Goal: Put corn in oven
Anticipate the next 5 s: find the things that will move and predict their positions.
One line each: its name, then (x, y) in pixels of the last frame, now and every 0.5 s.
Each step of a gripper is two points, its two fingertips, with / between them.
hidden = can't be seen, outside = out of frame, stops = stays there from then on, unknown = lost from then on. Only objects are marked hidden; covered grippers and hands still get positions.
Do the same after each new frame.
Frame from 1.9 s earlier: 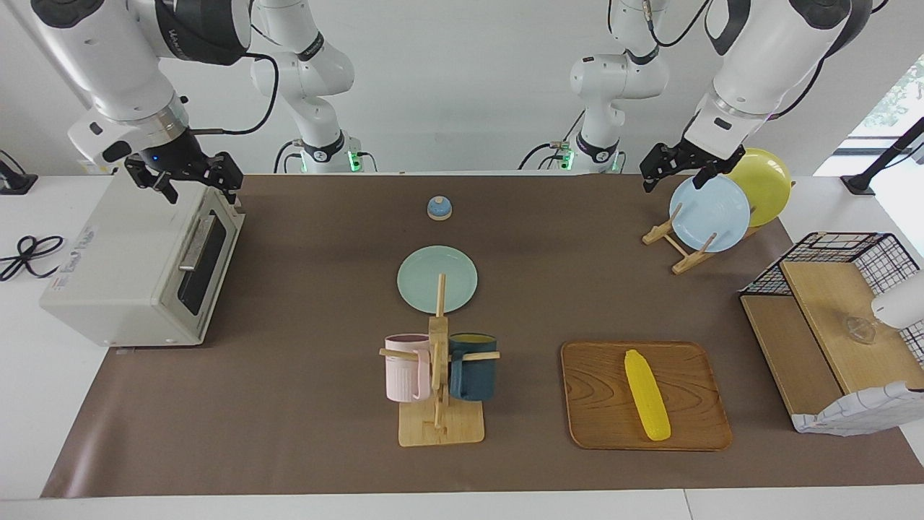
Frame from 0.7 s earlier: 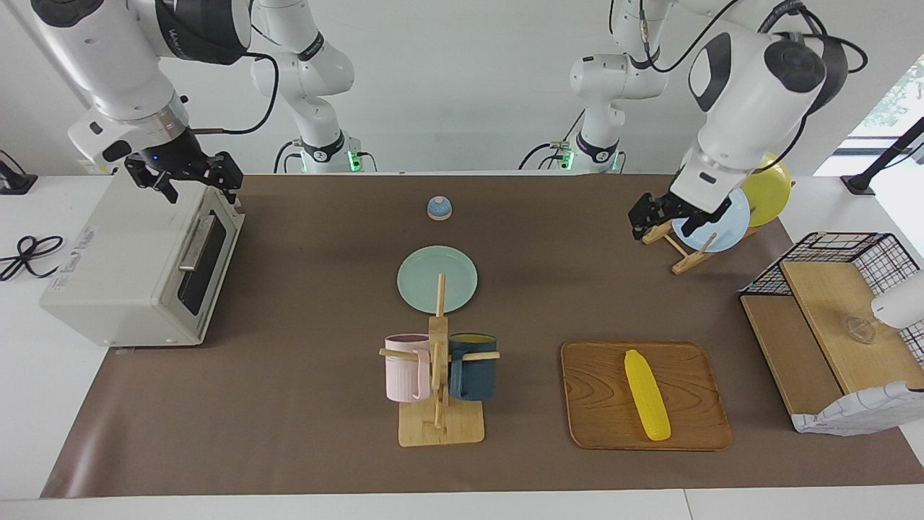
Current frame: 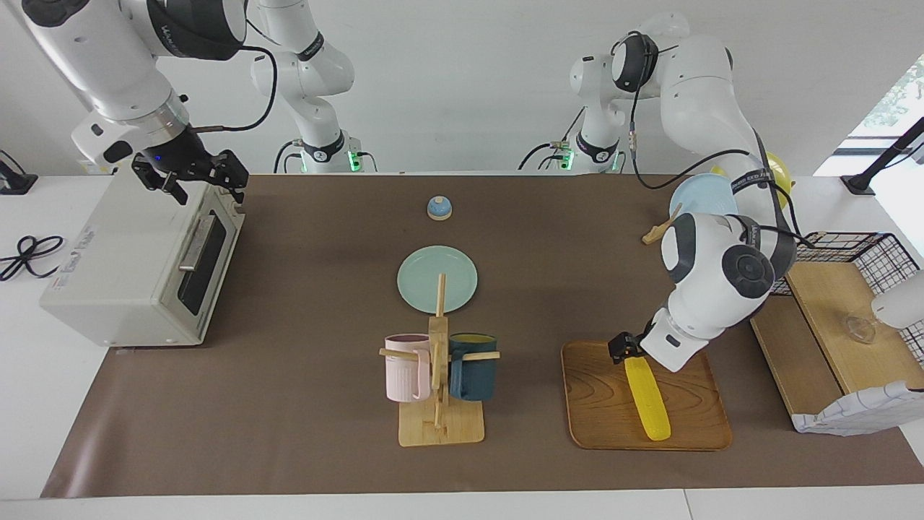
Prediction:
yellow corn cob: (647, 394) (647, 394) (647, 394) (647, 394) (639, 380) (570, 311) (489, 260) (444, 249) (436, 258) stops
toaster oven door: (206, 263) (206, 263) (206, 263) (206, 263) (209, 263) (224, 267) (241, 276) (250, 283) stops
robot's left gripper: (621, 359)/(663, 359) (621, 378)/(664, 380) (622, 388)/(666, 390) (622, 393)/(660, 396) (626, 393)/(651, 394) (564, 311)/(588, 309) (460, 258)/(482, 258) (421, 255)/(442, 256) (419, 259)/(448, 260) (447, 264)/(486, 262) (574, 257)/(616, 252)
robot's right gripper: (185, 200)/(237, 199) (192, 222)/(219, 220) (202, 232)/(202, 232) (192, 239)/(193, 239) (198, 242)/(199, 242) (237, 254)/(237, 254) (283, 286)/(283, 286) (291, 300)/(291, 300) (298, 305)/(298, 305) (298, 308)/(309, 308) (306, 306)/(324, 306)

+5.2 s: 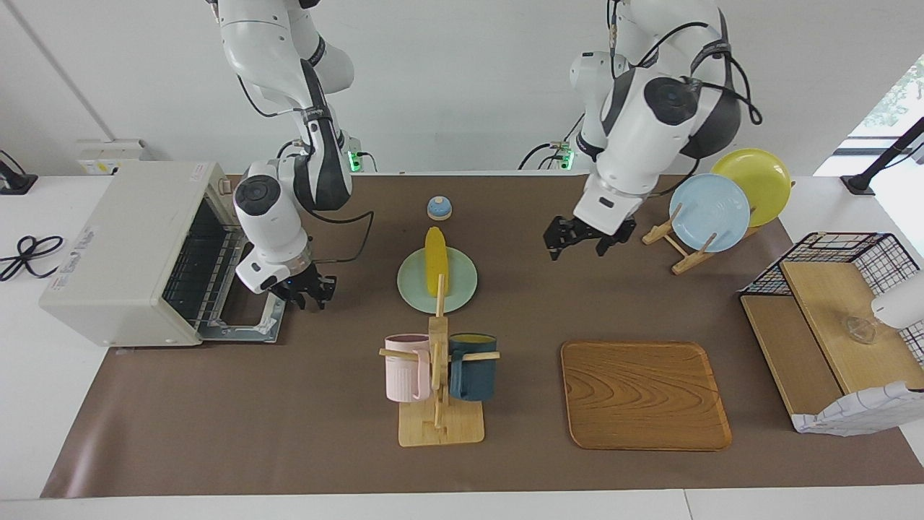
yellow corn cob: (436, 261) (436, 261) (436, 261) (436, 261) (433, 259) (378, 258) (289, 248) (249, 250) (207, 253) (198, 257) (192, 260)
pale green plate: (437, 279) (437, 279) (437, 279) (437, 277) (433, 273) (390, 273) (308, 264) (257, 259) (213, 259) (206, 263) (202, 266)
robot's left gripper: (613, 256)/(657, 249) (668, 212)/(713, 205) (665, 173)/(711, 166) (668, 171)/(715, 167) (664, 176)/(711, 172) stops
robot's right gripper: (327, 298)/(346, 299) (421, 267)/(453, 271) (461, 279)/(492, 283) (468, 279)/(491, 281) (470, 276)/(472, 276) (430, 274)/(431, 275) (350, 263)/(351, 264) (301, 259)/(302, 259) (253, 251)/(254, 251) (242, 258)/(243, 258) (241, 261)/(243, 261)

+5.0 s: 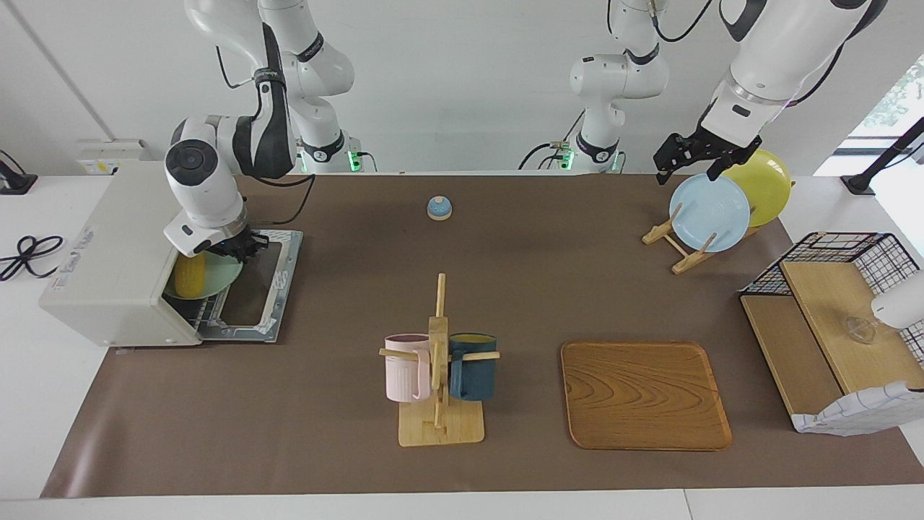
pale green plate: (202, 266) (202, 266) (202, 266) (198, 264) (199, 263) (199, 263) (199, 263) (184, 260) (179, 259) hidden hidden
toaster oven door: (251, 285) (251, 285) (251, 285) (251, 285) (251, 285) (251, 285) (251, 285) (236, 274) (222, 268) (206, 263) (206, 263)
robot's right gripper: (241, 261)/(243, 261) (241, 261)/(242, 261) (227, 259)/(239, 259) (239, 265)/(253, 265) (290, 281)/(290, 281) (303, 294)/(303, 294) (293, 294)/(294, 294) (278, 277)/(278, 277) (195, 238)/(196, 238) (203, 212)/(216, 211) (196, 203)/(247, 198)

